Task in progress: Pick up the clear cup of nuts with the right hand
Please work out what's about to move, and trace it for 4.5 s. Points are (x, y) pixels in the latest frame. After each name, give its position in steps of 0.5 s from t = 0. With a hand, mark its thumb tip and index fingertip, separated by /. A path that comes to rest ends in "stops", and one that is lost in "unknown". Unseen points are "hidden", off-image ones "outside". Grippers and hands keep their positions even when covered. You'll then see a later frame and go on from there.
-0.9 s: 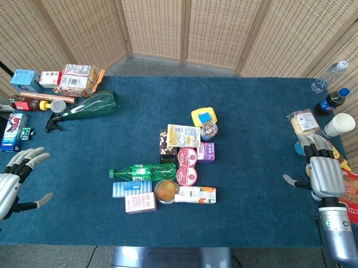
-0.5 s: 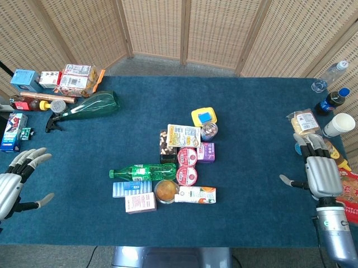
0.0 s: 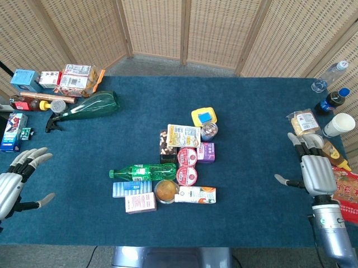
clear cup of nuts: (209, 131) (209, 131) (209, 131) (209, 131) (209, 132) (209, 134) (211, 137) (219, 136) (235, 122) (239, 121)
left robot hand: (54, 194)/(52, 155) (56, 194)/(54, 154) (52, 193)/(49, 154) (52, 193)/(50, 153) (49, 193)/(46, 154) (45, 194)/(41, 154) (42, 194)/(36, 154) (41, 194)/(36, 154) (45, 194)/(41, 154) (46, 195)/(41, 155)
right robot hand: (275, 175)/(289, 133) (249, 171)/(256, 128) (225, 158)/(226, 117) (212, 148)/(213, 109) (207, 148)/(208, 111) (206, 150)/(207, 115) (208, 149)/(209, 125) (216, 144)/(219, 127) (232, 133)/(239, 113) (237, 132)/(244, 112)

